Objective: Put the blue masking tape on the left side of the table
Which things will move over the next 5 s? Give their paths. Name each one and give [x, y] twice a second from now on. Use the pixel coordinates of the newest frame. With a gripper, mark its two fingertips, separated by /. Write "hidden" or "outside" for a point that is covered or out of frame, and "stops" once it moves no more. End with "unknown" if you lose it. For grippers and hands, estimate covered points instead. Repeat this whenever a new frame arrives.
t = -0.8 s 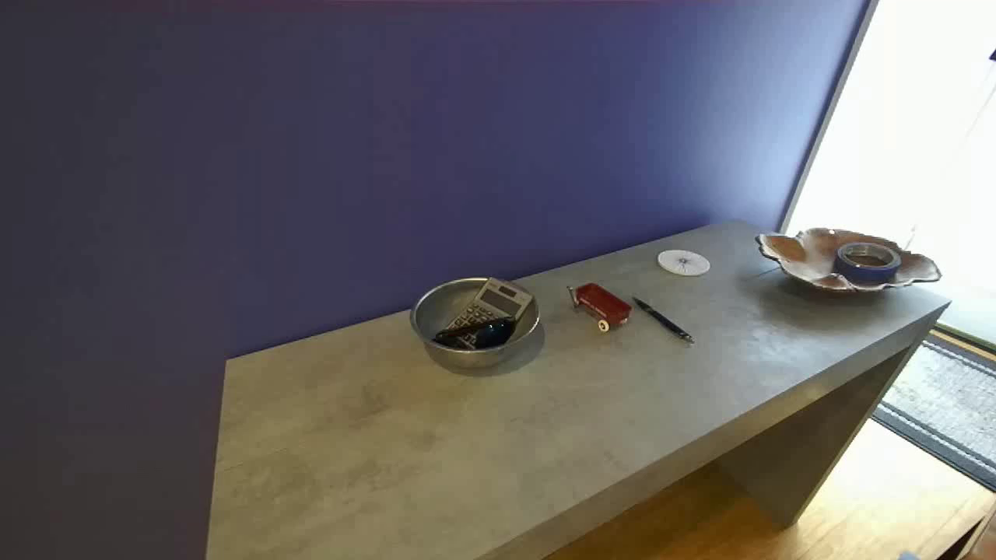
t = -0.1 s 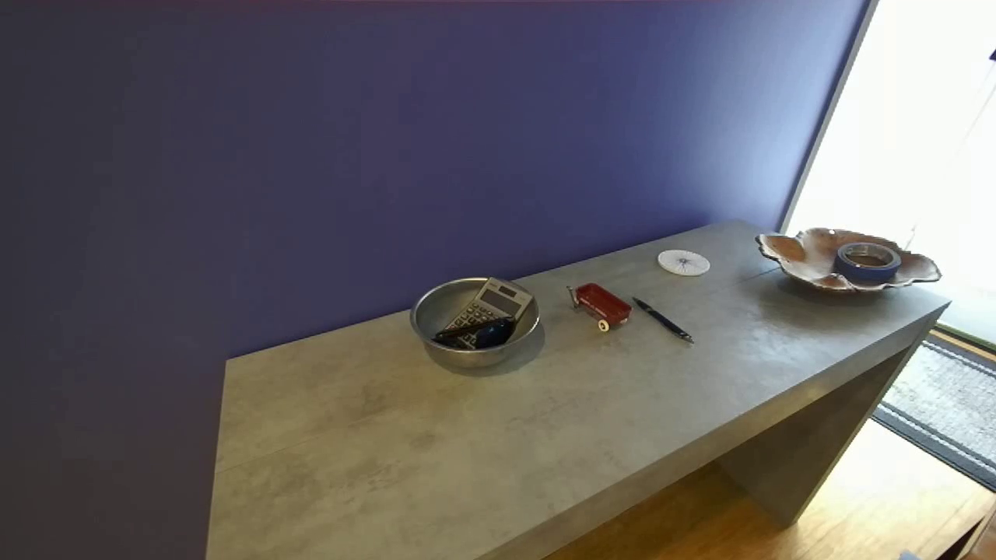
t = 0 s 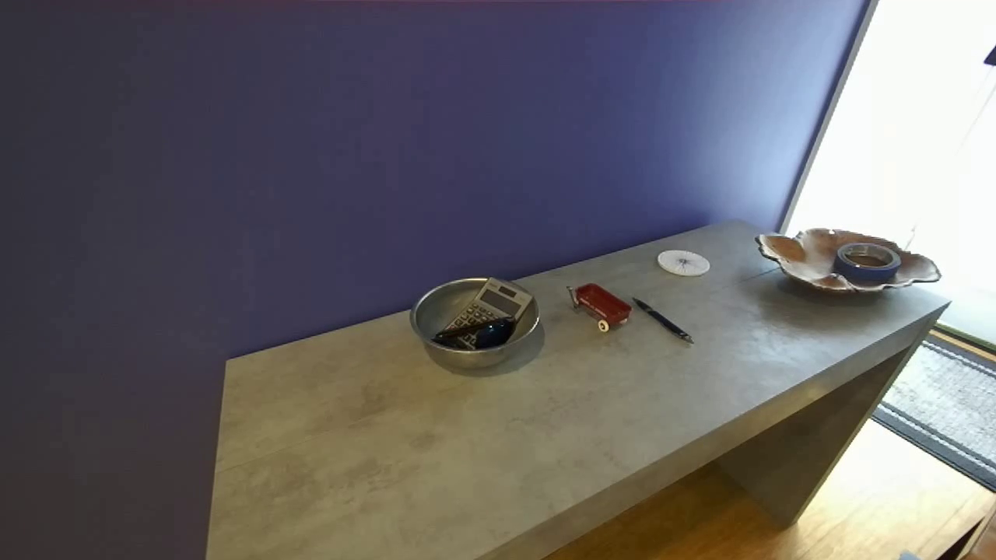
blue masking tape roll: [867, 263] [867, 263] [867, 263] [867, 263] [867, 264] [865, 266] [863, 257] [864, 243] [830, 235] [800, 236] [738, 240]
gripper: outside/[993, 66] [929, 155]/[886, 170] [928, 220]/[884, 243] [901, 223]/[855, 242] [865, 249]/[818, 261] [853, 264]/[817, 271] [841, 261]/[830, 263] [846, 245]/[840, 246] [809, 242]/[806, 244] [795, 243]/[792, 245] [727, 260]/[726, 263]

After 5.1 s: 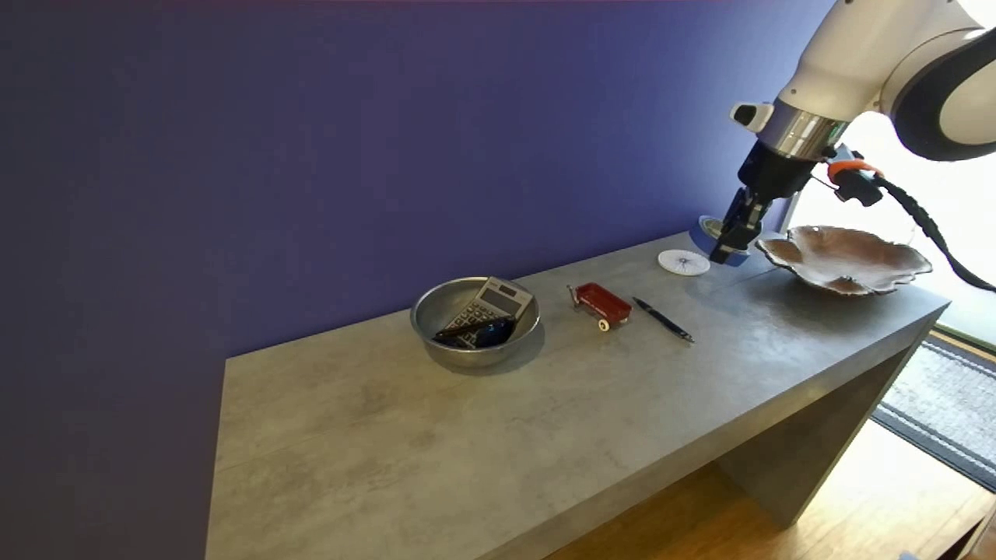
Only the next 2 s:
blue masking tape roll: [719, 241] [690, 293] [661, 345] [623, 377] [580, 397]
gripper: [715, 258]/[714, 261] [698, 331]/[701, 336] [683, 354]/[688, 360] [620, 411]/[628, 419] [582, 409]/[591, 419]

